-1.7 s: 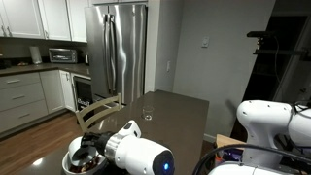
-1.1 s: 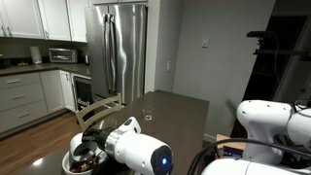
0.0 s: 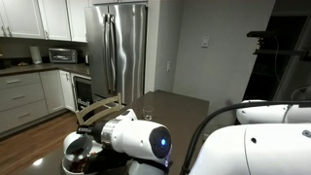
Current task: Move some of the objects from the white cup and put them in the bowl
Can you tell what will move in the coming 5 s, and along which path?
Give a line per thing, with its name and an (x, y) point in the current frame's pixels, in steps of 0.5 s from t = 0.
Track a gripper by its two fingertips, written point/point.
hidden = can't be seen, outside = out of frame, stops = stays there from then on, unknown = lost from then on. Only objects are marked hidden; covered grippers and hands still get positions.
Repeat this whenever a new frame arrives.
white cup: (77, 146) (78, 142) (79, 140) (80, 139) (84, 136) (89, 128) (97, 122) (105, 117) (109, 116) (109, 118) (113, 115)
gripper: (86, 128)/(83, 128) (87, 125)/(84, 124) (88, 121)/(85, 120) (90, 121)/(87, 120) (94, 121)/(91, 120) (100, 112)/(97, 111) (108, 109)/(105, 107) (118, 106)/(115, 104) (120, 105)/(118, 103) (120, 108)/(118, 106) (126, 109)/(124, 106)

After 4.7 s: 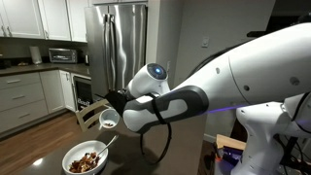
white cup: (109, 119) (115, 114) (121, 115) (126, 118) (126, 122) (127, 125) (125, 127) (123, 128) (121, 127) (121, 129) (118, 127)
gripper: (122, 109)/(120, 107) (127, 108)/(126, 105) (134, 107)/(133, 105) (139, 115)/(138, 112) (138, 117)/(138, 115) (140, 122)/(140, 120) (139, 124)/(139, 123) (135, 126)/(136, 124) (133, 125)/(134, 123) (133, 130)/(134, 128) (130, 128)/(131, 126)

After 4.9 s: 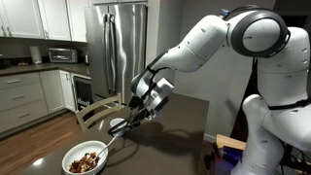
gripper: (130, 128)/(131, 126) (131, 129)/(133, 123) (139, 131)/(140, 120) (144, 129)/(144, 118) (146, 128)/(145, 117) (148, 123)/(145, 112) (146, 122)/(144, 111) (143, 114)/(138, 102) (142, 106)/(136, 94) (141, 104)/(135, 91) (139, 101)/(129, 90)

